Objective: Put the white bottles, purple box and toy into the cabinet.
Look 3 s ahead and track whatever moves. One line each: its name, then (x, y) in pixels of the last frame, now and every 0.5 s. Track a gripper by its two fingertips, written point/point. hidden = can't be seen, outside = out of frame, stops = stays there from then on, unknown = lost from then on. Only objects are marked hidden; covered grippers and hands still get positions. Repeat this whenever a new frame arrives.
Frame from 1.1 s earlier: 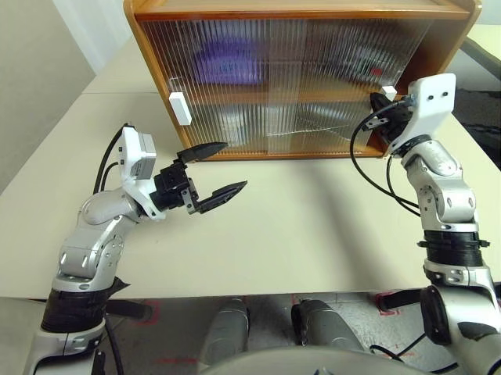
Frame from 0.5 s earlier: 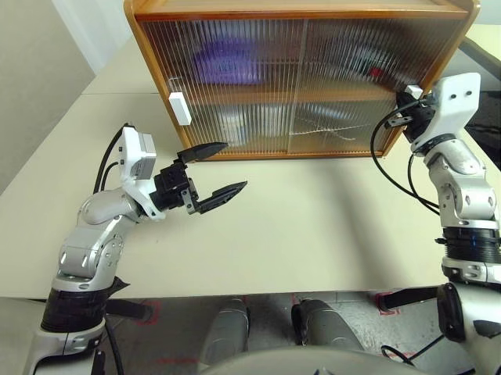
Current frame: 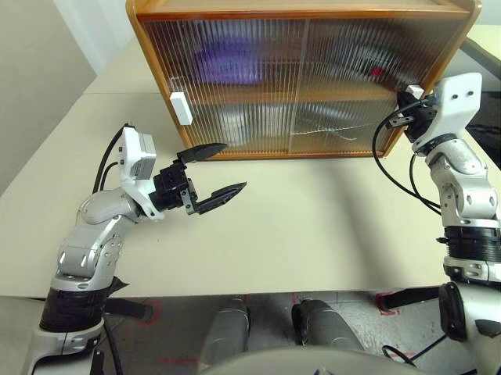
left gripper: (228, 145)/(247, 182) (226, 147)/(245, 184) (189, 145)/(214, 176) (95, 162)/(132, 170) (70, 172)/(109, 175) (76, 168)/(115, 172) (84, 163)/(122, 170)
right gripper: (398, 92)/(403, 91) (380, 90)/(386, 89) (360, 120)/(366, 117) (413, 153)/(434, 145) (430, 166)/(455, 161) (430, 159)/(455, 155) (426, 162)/(452, 158)

